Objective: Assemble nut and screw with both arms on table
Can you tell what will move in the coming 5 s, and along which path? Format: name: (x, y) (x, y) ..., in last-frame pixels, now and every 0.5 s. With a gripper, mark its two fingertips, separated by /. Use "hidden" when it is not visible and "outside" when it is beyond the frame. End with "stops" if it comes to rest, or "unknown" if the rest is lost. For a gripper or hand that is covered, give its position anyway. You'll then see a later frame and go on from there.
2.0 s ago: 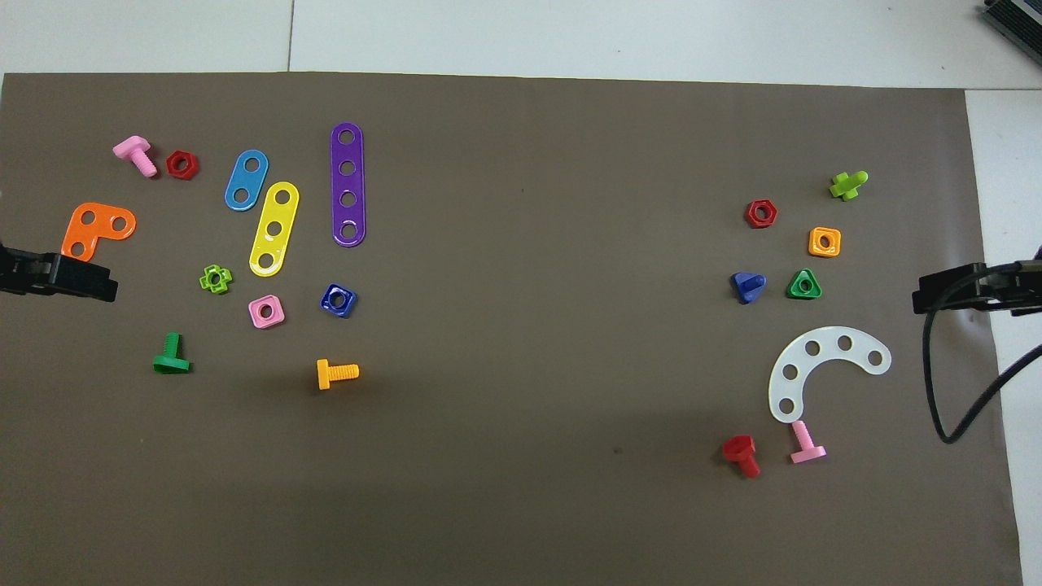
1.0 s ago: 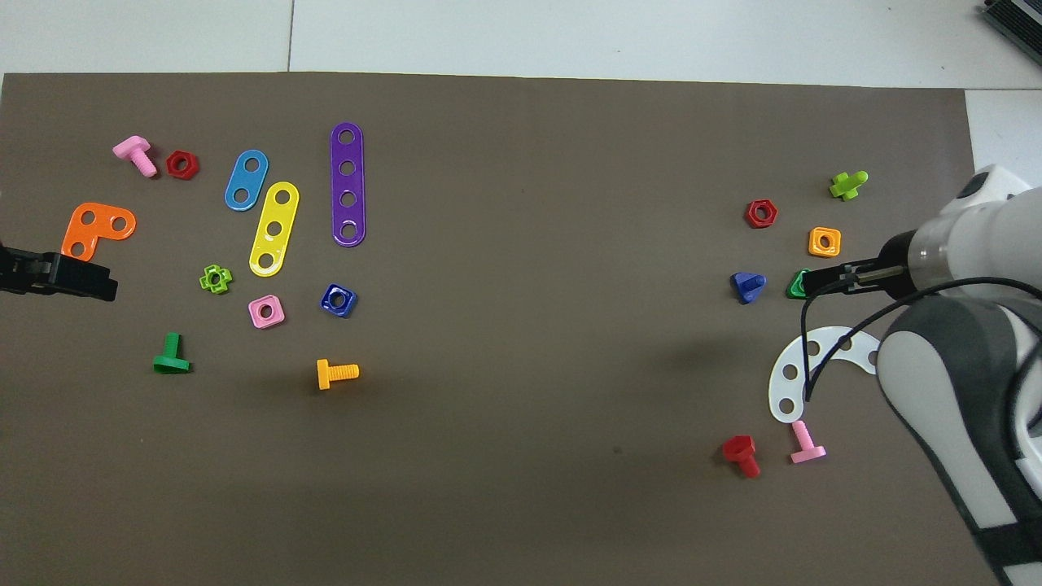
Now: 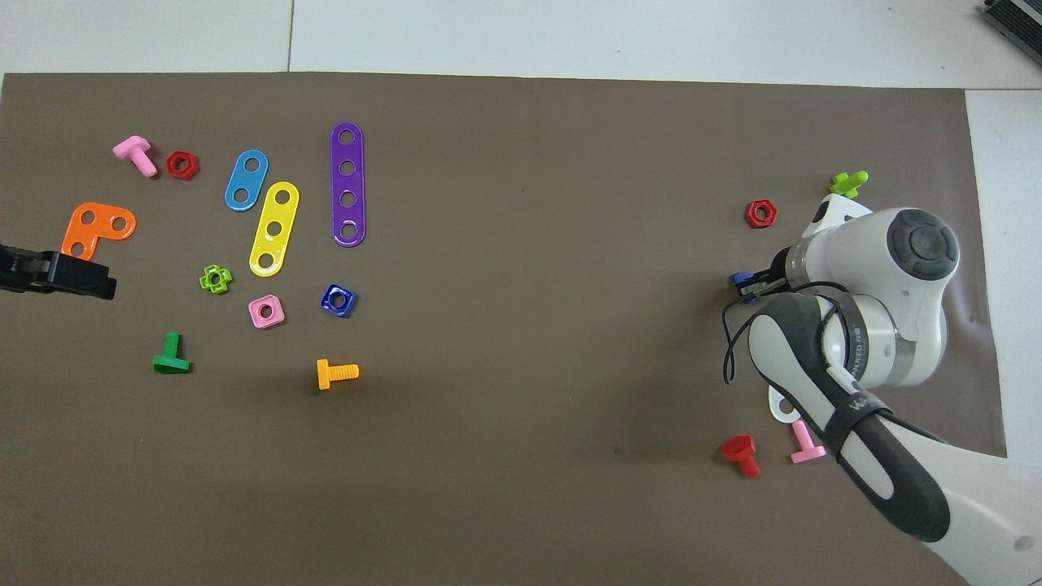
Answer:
blue triangular-head screw: (747, 286) (747, 285) (749, 278) (659, 248) hidden hidden hidden (480, 270) stops
robot's left gripper: (104, 287)/(18, 282) (104, 287)/(18, 281) (103, 286)/(18, 281) (121, 274)/(36, 267) (217, 255)/(142, 247) (272, 258)/(205, 251) (320, 269)/(260, 258) (350, 285)/(299, 271) (357, 303)/(314, 283) (351, 305)/(319, 289) (347, 303)/(322, 290)
robot's right gripper: (766, 278)/(740, 287) (760, 284)/(745, 289) (759, 281)/(749, 285) (694, 243)/(682, 245) (530, 255)/(518, 254) (487, 271)/(476, 270) (493, 273)/(467, 270) (596, 233)/(531, 218) (851, 220)/(775, 208) (985, 285)/(907, 275) (1021, 296)/(933, 293)

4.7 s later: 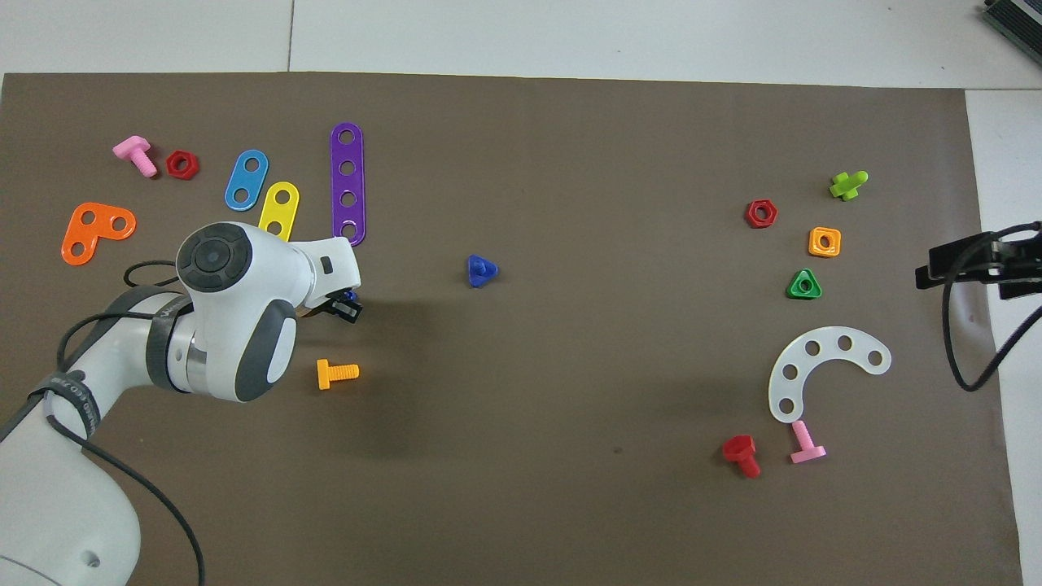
blue square nut: (342, 300) (340, 289) (378, 269) (434, 261) (478, 263) stops
robot's left gripper: (347, 303)/(322, 291) (348, 293)/(322, 281) (391, 268)/(362, 264) (461, 258)/(430, 257) (494, 261)/(464, 260) (493, 258)/(464, 257) (490, 259)/(461, 258) (487, 266)/(459, 265) (497, 267)/(444, 264) (419, 210)/(360, 212) (227, 194)/(165, 188)

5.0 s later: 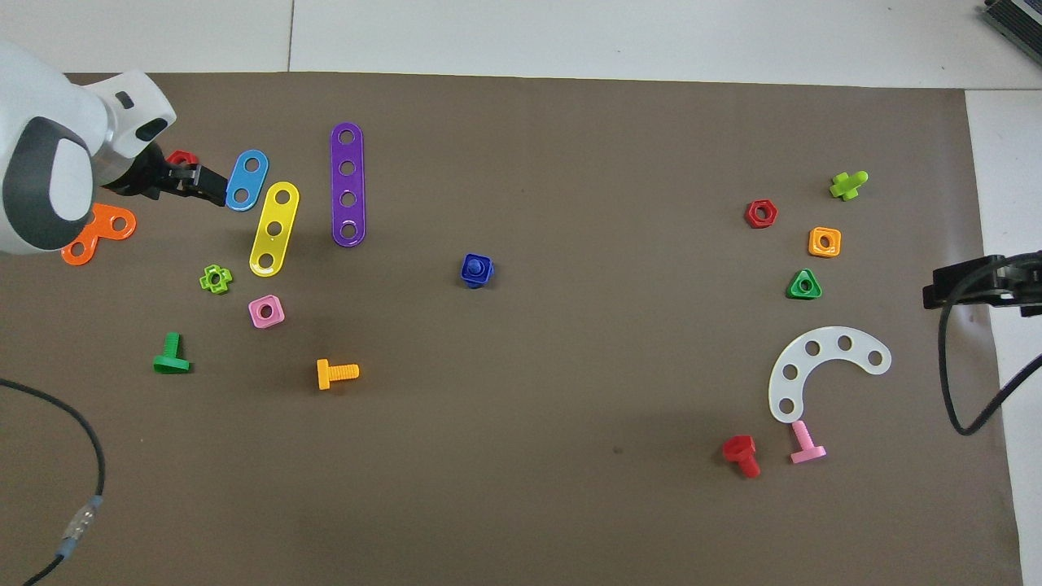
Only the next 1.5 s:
robot's left gripper: (217, 197)/(154, 191) (147, 254)/(74, 249) (70, 284)/outside (69, 284)/outside

